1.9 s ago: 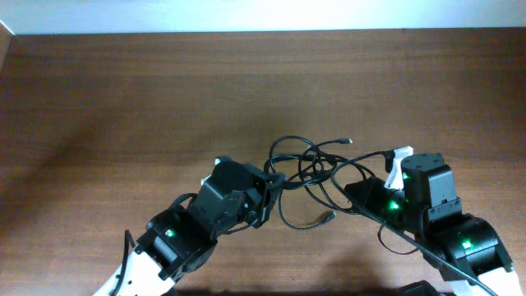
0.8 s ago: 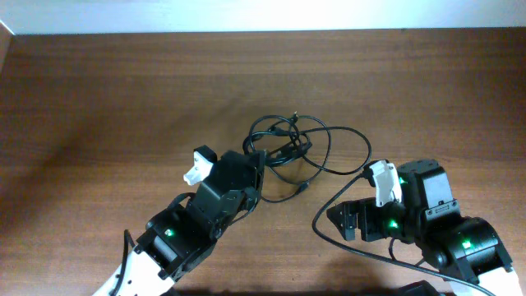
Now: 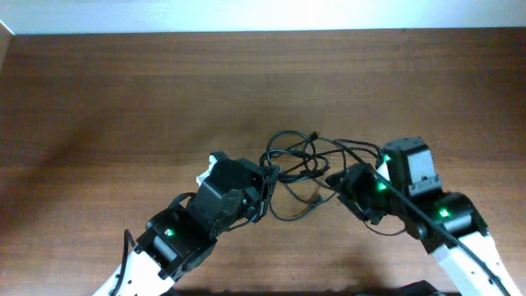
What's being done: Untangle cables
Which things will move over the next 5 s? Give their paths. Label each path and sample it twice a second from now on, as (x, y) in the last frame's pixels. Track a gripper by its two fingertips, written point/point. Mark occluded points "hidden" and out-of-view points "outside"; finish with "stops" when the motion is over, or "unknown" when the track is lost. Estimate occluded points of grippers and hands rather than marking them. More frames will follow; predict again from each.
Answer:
short black cable: (304, 160) (302, 161) (290, 163) (294, 156) (320, 195) (333, 220) (335, 234) (326, 255) (329, 251) (330, 240) (336, 221)
long black cable: (316, 164) (314, 167) (304, 172) (304, 165) (328, 208) (341, 235) (341, 248) (334, 266) (335, 265) (332, 259) (331, 247)
black USB cable: (294, 178) (294, 178) (283, 179) (292, 161) (320, 208) (330, 234) (330, 248) (321, 266) (322, 265) (317, 257) (318, 251)
robot's left gripper: (278, 170)/(278, 169) (277, 173)/(277, 172) (264, 173)/(264, 172) (267, 163)/(268, 162) (298, 183)/(298, 184) (316, 199)/(317, 199) (321, 220)/(321, 221) (314, 238)/(314, 239) (318, 227)/(318, 228) (323, 207)/(323, 208) (317, 181)/(329, 233)
robot's right gripper: (328, 181)/(338, 194) (329, 190)/(329, 190) (335, 205)/(335, 205) (322, 203)/(351, 207) (326, 202)/(355, 203) (340, 212)/(369, 205) (341, 212)/(369, 204) (342, 210)/(371, 202) (326, 239)/(343, 209) (332, 235)/(333, 235) (352, 207)/(352, 207)

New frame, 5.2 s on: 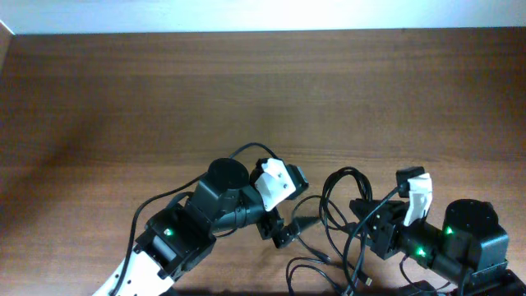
short black cable: (339, 214) (330, 204) (325, 206) (327, 210) (330, 205) (334, 203) (331, 197) (324, 201) (327, 225) (322, 222) (323, 215)
long black cable: (330, 242) (324, 234) (319, 235) (320, 238) (327, 235) (336, 232) (337, 223) (331, 225) (332, 243) (328, 243) (327, 240)
black USB cable: (319, 248) (307, 242) (307, 242) (311, 239) (315, 234) (315, 226) (307, 216) (304, 220) (307, 238) (303, 236) (301, 235)
robot's left gripper: (296, 174)/(319, 218) (295, 175)/(313, 216) (310, 198)/(310, 198) (307, 195)/(307, 195) (308, 185)/(308, 185) (316, 200)/(316, 200) (303, 182)/(303, 182) (313, 216)/(313, 216) (313, 229)/(313, 229) (301, 203)/(301, 203) (307, 225)/(307, 225)
robot's right gripper: (354, 202)/(354, 202) (341, 196)/(341, 195) (336, 203)/(336, 203) (344, 207)/(365, 199) (351, 203)/(378, 199) (362, 207)/(394, 209) (361, 200)/(398, 206) (343, 208)/(377, 198) (346, 212)/(366, 200) (345, 222)/(368, 201) (338, 209)/(349, 192)

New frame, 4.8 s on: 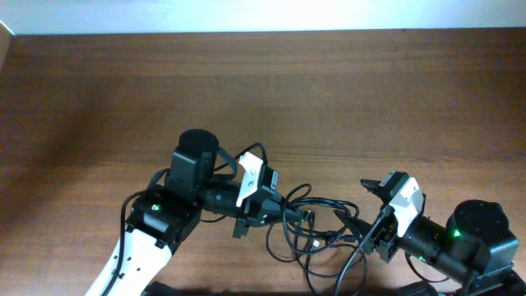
short black cable: (319, 220) (330, 208) (339, 197) (332, 177) (347, 130) (325, 132) (292, 147) (283, 149) (280, 149) stops
long black cable: (325, 243) (329, 237) (332, 231) (327, 221) (338, 182) (331, 174) (317, 176) stops
black USB cable: (301, 234) (302, 235) (302, 235) (299, 231) (307, 216) (303, 199) (296, 184) stops
robot's left gripper: (301, 217)/(301, 217) (308, 208)/(308, 216) (273, 164)/(301, 186) (274, 162)/(302, 183) (273, 164)/(301, 187) (269, 166)/(298, 188) (268, 163)/(298, 185) (223, 174)/(263, 174) (198, 175)/(240, 171) stops
robot's right gripper: (338, 211)/(360, 183) (335, 220)/(335, 219) (364, 193)/(364, 193) (354, 178)/(355, 178) (373, 141)/(373, 141) (311, 120)/(341, 123) (305, 159)/(332, 168) (287, 163)/(315, 176) (286, 166)/(298, 173) (284, 170)/(291, 173) (255, 167)/(279, 168)

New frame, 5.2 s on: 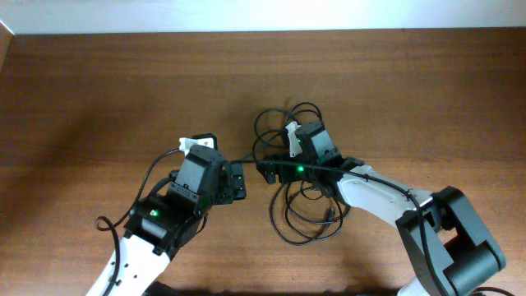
short black cable: (278, 149) (268, 157) (268, 158) (265, 162) (257, 171) (259, 174) (284, 151) (323, 109) (353, 97) (394, 112) (444, 133)
black USB cable: (295, 181) (295, 181) (295, 181) (295, 181) (295, 181) (296, 180) (300, 181) (305, 183) stops
robot's left gripper: (197, 175)/(240, 171) (188, 174)/(231, 169) (226, 171)/(260, 196) (199, 164)/(239, 185) (138, 172)/(182, 168) stops
robot's right gripper: (258, 166)/(284, 161) (256, 180)/(278, 156) (255, 170)/(279, 149) (262, 164)/(287, 144) (252, 175)/(267, 160) (262, 164)/(262, 164) (292, 141)/(292, 141) (327, 32)/(328, 32) (370, 22)/(370, 22) (464, 20)/(464, 20) (478, 47)/(479, 47)

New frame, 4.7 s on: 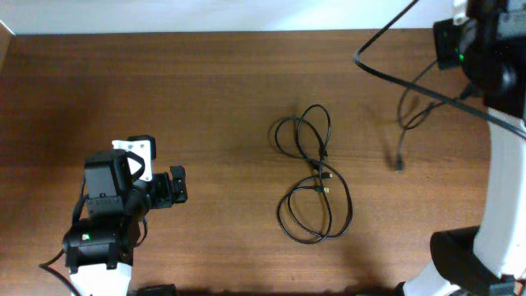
short black cable: (421, 115) (464, 148) (473, 161) (482, 174) (491, 187) (493, 192) (496, 196) (500, 199) (502, 203) stops
robot's right gripper: (471, 27)/(471, 26) (517, 69)/(517, 69) outside outside outside outside (500, 194)/(511, 200) outside (406, 104)/(436, 108) (329, 130)/(356, 127) (300, 146)/(320, 139)

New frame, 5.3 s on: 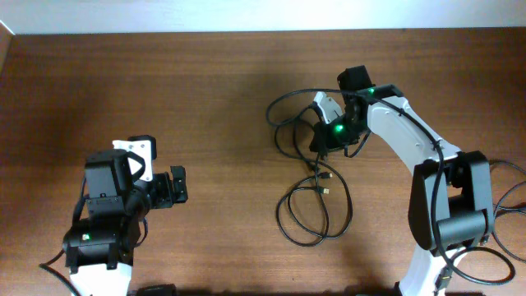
long black cable: (318, 178) (319, 173) (333, 141) (367, 120) (378, 124) (391, 127) (392, 112) (387, 126) (360, 143) (306, 132) (448, 87)
black USB cable: (302, 183) (304, 187) (319, 173) (329, 164) (330, 164) (339, 160) (343, 148) (342, 157) stops
robot's right gripper: (311, 148)/(311, 148) (317, 152)/(317, 152) (341, 103)/(341, 103) (386, 78)/(386, 78) (409, 78)/(409, 78) (471, 66)/(471, 66) outside (424, 58)/(424, 58) (382, 90)/(382, 90) (312, 67)/(313, 67) outside

